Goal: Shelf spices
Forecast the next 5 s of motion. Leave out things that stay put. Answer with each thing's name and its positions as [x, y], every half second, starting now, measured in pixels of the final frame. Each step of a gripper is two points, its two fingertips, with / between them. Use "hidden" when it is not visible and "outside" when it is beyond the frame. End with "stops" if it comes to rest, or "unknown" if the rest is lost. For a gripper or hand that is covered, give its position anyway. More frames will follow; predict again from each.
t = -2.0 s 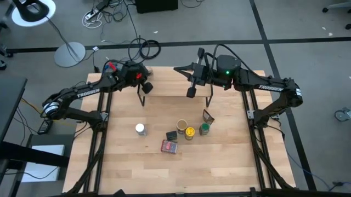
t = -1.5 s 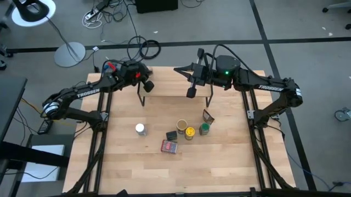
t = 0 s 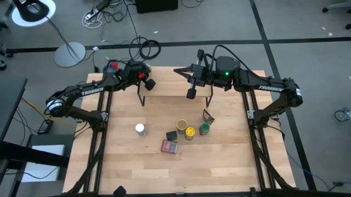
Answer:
robot's left gripper: [150, 71]/[150, 71] [151, 71]/[151, 71] [143, 62]/[143, 62] [151, 84]/[151, 84] [149, 109]/[150, 109] [148, 107]/[148, 107] [141, 108]/[141, 108] [153, 84]/[153, 85] [150, 82]/[150, 83] [156, 93]/[156, 93] [158, 101]/[158, 101]
robot's right gripper: [174, 70]/[174, 70] [174, 70]/[174, 70] [174, 77]/[174, 77] [174, 78]/[174, 78] [175, 80]/[175, 80] [179, 70]/[179, 70] [179, 70]/[179, 70] [183, 84]/[183, 83] [205, 104]/[205, 104] [207, 106]/[207, 106] [191, 113]/[191, 113]

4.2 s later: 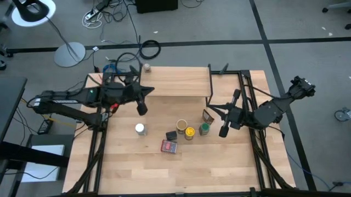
robot's left gripper: [154, 88]/[155, 88] [157, 97]/[157, 98] [159, 102]/[159, 102] [158, 101]/[158, 101] [150, 97]/[150, 98] [153, 102]/[153, 102] [149, 88]/[149, 89] [148, 93]/[150, 97] [146, 94]/[148, 98] [156, 109]/[157, 115] [167, 122]/[167, 131]
robot's right gripper: [208, 106]/[208, 106] [201, 109]/[201, 109] [187, 117]/[187, 117] [175, 123]/[175, 116] [182, 116]/[184, 106] [191, 118]/[191, 116] [189, 118]/[189, 114] [188, 118]/[189, 111] [189, 124]/[189, 116] [189, 131]/[188, 123] [188, 129]/[188, 120]

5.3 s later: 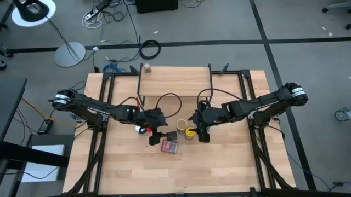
black spice tin: [172, 136] [172, 136] [172, 136] [171, 130] [170, 124] [167, 106] [162, 83] [160, 72] [160, 68] [160, 63] [160, 67]
robot's left gripper: [168, 126]/[168, 136] [169, 128]/[170, 139] [170, 131]/[171, 141] [170, 133]/[171, 138] [170, 128]/[170, 132] [167, 107]/[167, 112] [158, 77]/[159, 82] [159, 70]/[159, 74] [156, 65]/[157, 69] stops

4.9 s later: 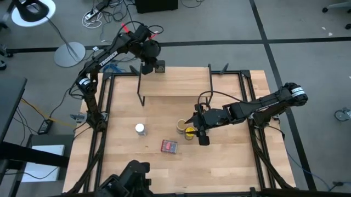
robot's left gripper: [158, 63]/[158, 67] [158, 65]/[158, 69] [157, 64]/[158, 68] [157, 65]/[157, 69] [156, 65]/[157, 70] [156, 63]/[156, 67] [155, 63]/[155, 69] [156, 61]/[156, 69] [160, 60]/[160, 68] [161, 66]/[161, 70] [154, 76]/[154, 76]

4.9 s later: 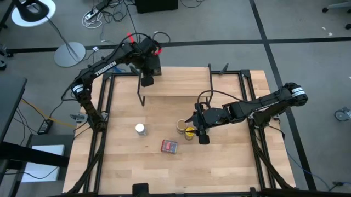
robot's left gripper: [154, 75]/[154, 75] [152, 74]/[152, 74] [152, 72]/[152, 72] [155, 73]/[155, 73] [156, 77]/[156, 77] [163, 80]/[163, 80] [168, 115]/[168, 115] [167, 130]/[167, 130] [165, 140]/[165, 140] [167, 136]/[166, 136] [165, 128]/[166, 132]
robot's right gripper: [186, 132]/[185, 123] [186, 132]/[185, 123] [186, 132]/[185, 123] [186, 132]/[185, 123] [186, 132]/[185, 123] [186, 132]/[185, 123] [184, 129]/[183, 120] [176, 127]/[175, 118] [174, 134]/[173, 124] [174, 134]/[173, 125] [175, 138]/[173, 128]

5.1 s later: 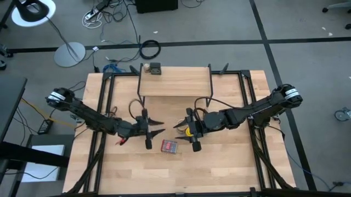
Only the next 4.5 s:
robot's left gripper: [164, 124]/[165, 130] [151, 105]/[153, 112] [143, 106]/[145, 112] [141, 113]/[143, 122] [158, 124]/[157, 134] [157, 119]/[157, 129] [152, 116]/[152, 126] [154, 108]/[157, 118] [152, 105]/[154, 114] [151, 105]/[154, 115]
robot's right gripper: [175, 138]/[174, 128] [175, 138]/[173, 128] [174, 137]/[173, 127] [175, 137]/[173, 127] [176, 138]/[174, 128] [177, 136]/[177, 124] [192, 138]/[194, 126] [192, 134]/[196, 122] [199, 135]/[202, 123] [181, 144]/[182, 131]

